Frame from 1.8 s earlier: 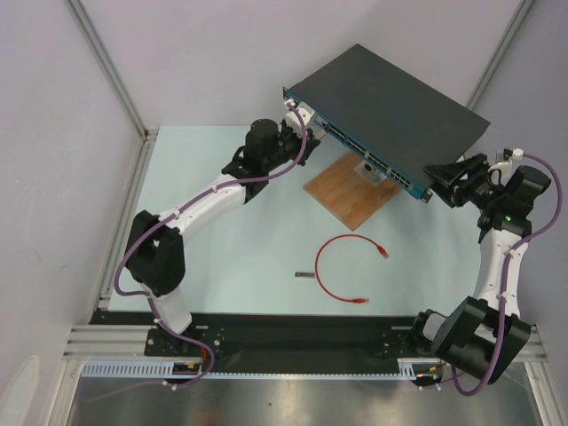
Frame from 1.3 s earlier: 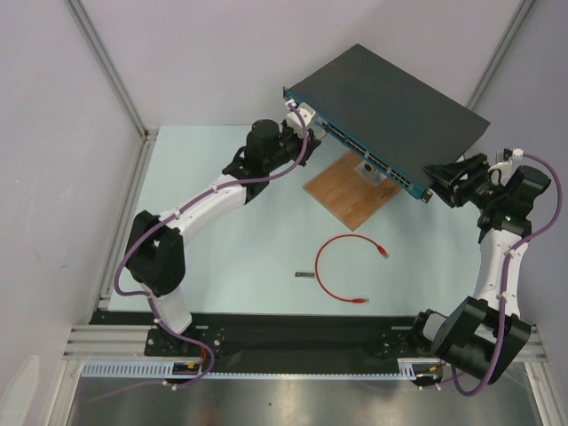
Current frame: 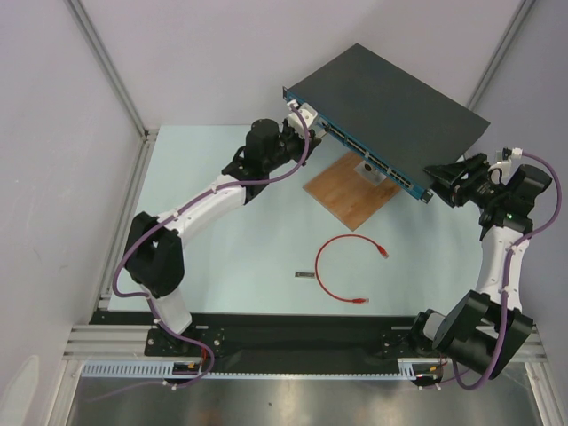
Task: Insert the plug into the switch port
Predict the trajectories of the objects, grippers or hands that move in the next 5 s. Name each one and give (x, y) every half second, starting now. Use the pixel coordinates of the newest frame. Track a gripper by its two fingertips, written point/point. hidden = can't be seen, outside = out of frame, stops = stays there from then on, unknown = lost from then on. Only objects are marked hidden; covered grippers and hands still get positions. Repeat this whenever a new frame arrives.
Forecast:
silver transceiver module: (319, 135) (319, 135) (322, 140) (325, 147) (325, 143) (324, 134) (324, 130) (323, 148) (325, 135) (325, 136) (320, 136)
robot's left gripper: (318, 137)/(321, 140) (318, 137)/(321, 140) (319, 138)/(322, 140) (320, 141)/(322, 143) (317, 153)/(319, 156) (318, 141)/(320, 144) (321, 132)/(323, 135) (318, 151)/(320, 154) (320, 137)/(322, 139) (319, 138)/(321, 140) (314, 141)/(316, 143)

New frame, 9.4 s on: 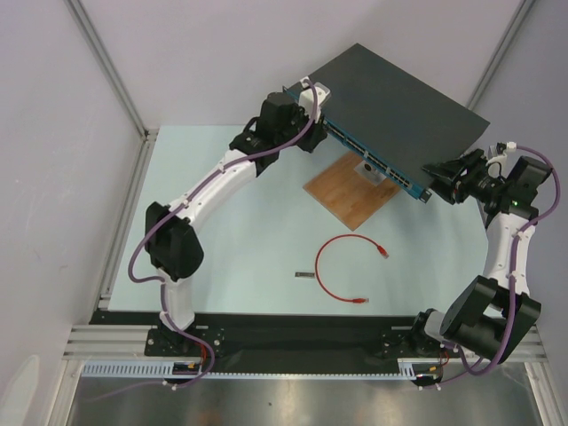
silver transceiver module: (322, 130) (324, 128) (325, 128) (325, 127) (326, 127) (328, 126) stops
robot's left gripper: (324, 133)/(326, 135) (327, 130)/(331, 132) (316, 125)/(322, 131) (318, 136)/(318, 136) (324, 131)/(324, 131) (326, 131)/(326, 131) (327, 130)/(327, 130) (327, 129)/(327, 129) (327, 128)/(327, 128) (322, 140)/(330, 147) (316, 171)/(325, 190)

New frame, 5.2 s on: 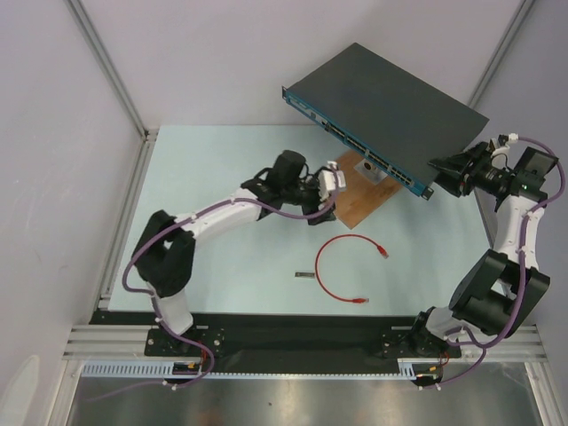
red patch cable: (346, 265) (346, 265) (346, 265) (346, 265) (344, 271) (338, 280) (326, 271) (307, 248) stops
robot's left gripper: (331, 197)/(335, 218) (357, 222)/(355, 245) (388, 229)/(383, 253) (386, 246)/(376, 267) (385, 249)/(378, 262) (366, 264)/(365, 265) (362, 219)/(362, 219) (340, 197)/(340, 197) (337, 197)/(337, 197) (337, 196)/(337, 196) (334, 187)/(335, 208)
robot's right gripper: (431, 162)/(431, 174) (439, 157)/(449, 174) (444, 165)/(457, 180) (448, 166)/(462, 181) (452, 163)/(465, 175) (451, 165)/(461, 175) (443, 165)/(452, 170) (377, 182)/(383, 178) (341, 197)/(346, 193) (339, 195)/(344, 192) (341, 192)/(341, 192)

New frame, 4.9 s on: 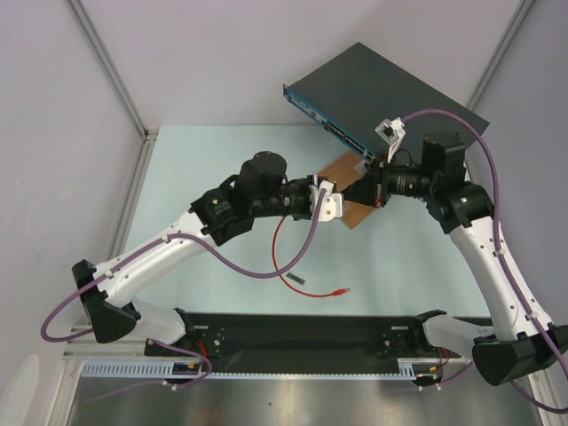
red patch cable: (304, 251) (311, 244) (310, 250) (310, 251) (303, 232) (307, 231) (309, 233) stops
robot's left gripper: (335, 190)/(336, 203) (315, 181)/(318, 208) (326, 202)/(325, 223) (319, 211)/(319, 211) (311, 201)/(311, 201) (315, 201)/(315, 201) (315, 196)/(317, 210) (312, 188)/(315, 217) (318, 210)/(317, 230) (316, 217)/(316, 221) (316, 215)/(316, 224)
robot's right gripper: (340, 193)/(340, 193) (340, 199)/(340, 199) (337, 207)/(337, 206) (340, 209)/(344, 194) (333, 200)/(337, 190) (326, 205)/(329, 197) (325, 203)/(325, 203) (322, 212)/(322, 211) stops

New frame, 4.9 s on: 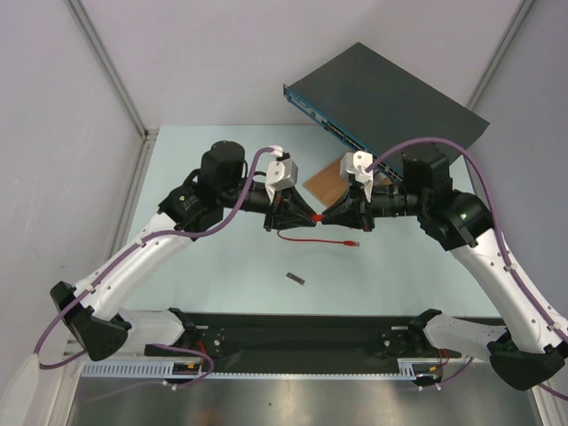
red patch cable: (311, 233) (312, 232) (285, 173) (285, 154) (287, 158) (291, 155) (295, 155) stops
robot's left gripper: (316, 216)/(316, 222) (316, 216)/(316, 219) (303, 159)/(305, 161) (304, 127)/(305, 128) (306, 133)/(308, 135) (308, 131)/(310, 133) (315, 130)/(317, 132) (314, 131)/(316, 133) (313, 129)/(315, 131) (313, 128)/(315, 130) (318, 127)/(319, 129)
robot's right gripper: (323, 216)/(323, 215) (324, 216)/(324, 212) (353, 182)/(371, 165) (441, 148)/(461, 157) (441, 164)/(452, 182) (424, 163)/(434, 180) stops

